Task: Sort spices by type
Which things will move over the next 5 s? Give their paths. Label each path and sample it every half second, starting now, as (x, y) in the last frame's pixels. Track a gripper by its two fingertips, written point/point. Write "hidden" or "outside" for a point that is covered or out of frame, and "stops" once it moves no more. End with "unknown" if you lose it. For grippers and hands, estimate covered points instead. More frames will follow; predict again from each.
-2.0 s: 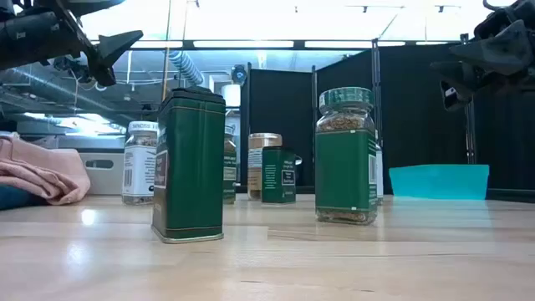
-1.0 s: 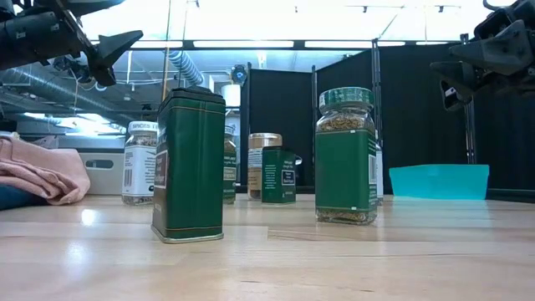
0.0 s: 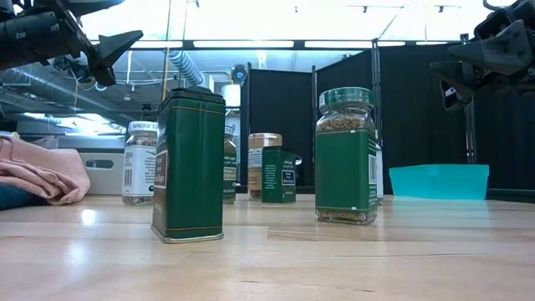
robot's left gripper: (142, 31)/outside (142, 31)/outside (142, 30)/outside (141, 28)/outside (134, 34)/(126, 1) outside (195, 56)/(202, 36) (166, 106)/(172, 100) (154, 108)/(163, 100) (156, 113)/(160, 100) (151, 133)/(155, 124)
robot's right gripper: (452, 50)/(434, 65) (452, 50)/(434, 65) (452, 50)/(434, 65) (452, 50)/(434, 65) (441, 42)/(427, 57) (433, 11)/(423, 27) (432, 14)/(422, 30) (430, 19)/(421, 35) (429, 24)/(420, 39) (425, 34)/(417, 49) (425, 36)/(416, 51)

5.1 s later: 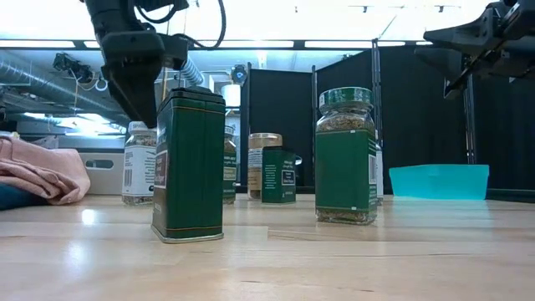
white-label spice jar: (140, 163) (144, 159) (147, 155) (149, 146) (148, 131) (147, 117) (147, 119) (146, 146) (145, 164) (145, 169) (145, 170)
robot's left gripper: (150, 135)/(155, 128) (152, 150)/(160, 145) (150, 150)/(157, 146) (153, 133)/(168, 129) (146, 106)/(161, 106) (137, 92)/(152, 93) (144, 110)/(158, 112) (146, 132)/(160, 134) (141, 157)/(156, 157) (139, 158)/(159, 158) (163, 131)/(182, 128)
robot's right gripper: (425, 36)/(416, 51) (425, 36)/(416, 51) (425, 36)/(416, 51) (424, 40)/(416, 55) (423, 44)/(416, 59) (421, 47)/(414, 61) (421, 46)/(414, 61) (420, 48)/(414, 63) (420, 48)/(414, 62) (420, 43)/(414, 58) (420, 43)/(414, 58)

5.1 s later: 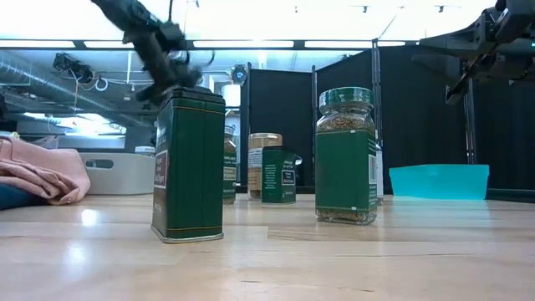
white-label spice jar: (368, 167) (368, 167) (368, 167) (368, 167) (368, 167) (368, 167) (368, 167) (371, 160) (342, 115) (303, 78) (223, 78)
robot's left gripper: (177, 118)/(195, 113) (262, 50)/(270, 35) (324, 74)/(333, 58) (356, 95)/(370, 85) (358, 117)/(375, 110) (359, 141)/(376, 136) (360, 143)/(371, 140) (360, 136)/(373, 132) (352, 100)/(366, 94) (299, 55)/(311, 51) (221, 49)/(234, 49)

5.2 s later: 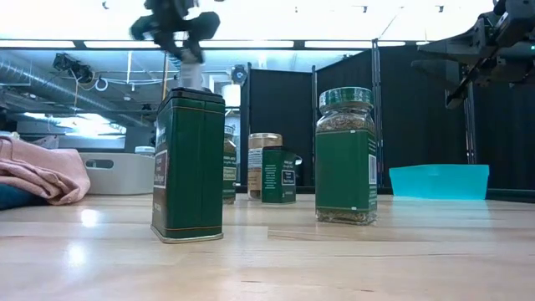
white-label spice jar: (191, 78) (156, 110) (133, 115) (132, 138) (131, 161) (130, 167) stops
robot's left gripper: (186, 61)/(201, 60) (148, 96)/(165, 94) (125, 105)/(143, 105) (129, 123)/(147, 126) (123, 148)/(142, 149) (118, 152)/(143, 154) (123, 147)/(153, 152) (145, 127)/(173, 133) (164, 110)/(191, 112) (195, 87)/(220, 83) (206, 81)/(232, 73)
robot's right gripper: (420, 49)/(414, 63) (420, 49)/(414, 64) (418, 50)/(413, 65) (418, 52)/(413, 67) (418, 56)/(413, 71) (418, 56)/(413, 71) (418, 56)/(413, 71) (418, 56)/(413, 71) (418, 56)/(413, 71) (418, 56)/(413, 71) (417, 62)/(413, 76)

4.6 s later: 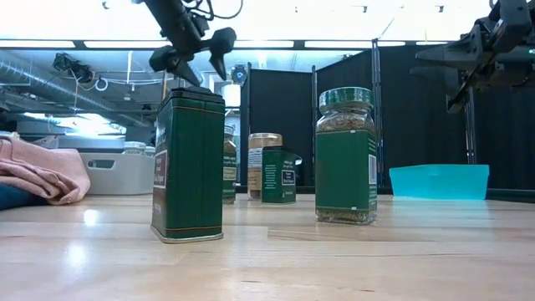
robot's left gripper: (200, 85)/(225, 79) (208, 80)/(233, 72) (212, 76)/(238, 66) (217, 70)/(243, 56) (237, 42)/(261, 20) (242, 29)/outside (205, 23)/outside outside outside outside (308, 9)/outside
robot's right gripper: (418, 57)/(413, 71) (417, 62)/(413, 76) (418, 62)/(413, 73) (417, 61)/(412, 76) (418, 49)/(413, 64) (422, 43)/(415, 61) (435, 23)/(424, 47) outside outside outside outside

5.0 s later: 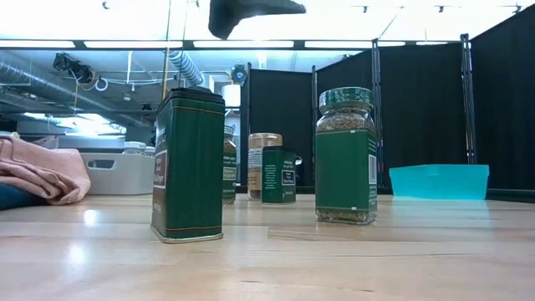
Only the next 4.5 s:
green-label spice jar: (220, 164) (220, 164) (220, 164) (220, 164) (221, 164) (223, 164) (225, 165) (229, 165) (237, 165) (234, 110)
robot's left gripper: (308, 9)/outside (249, 70)/(278, 54) (214, 89)/(246, 82) (216, 120)/(251, 115) (212, 128)/(250, 125) (217, 126)/(255, 123) (210, 131)/(247, 131) (213, 148)/(244, 148) (224, 149)/(244, 148) (221, 95)/(241, 91)

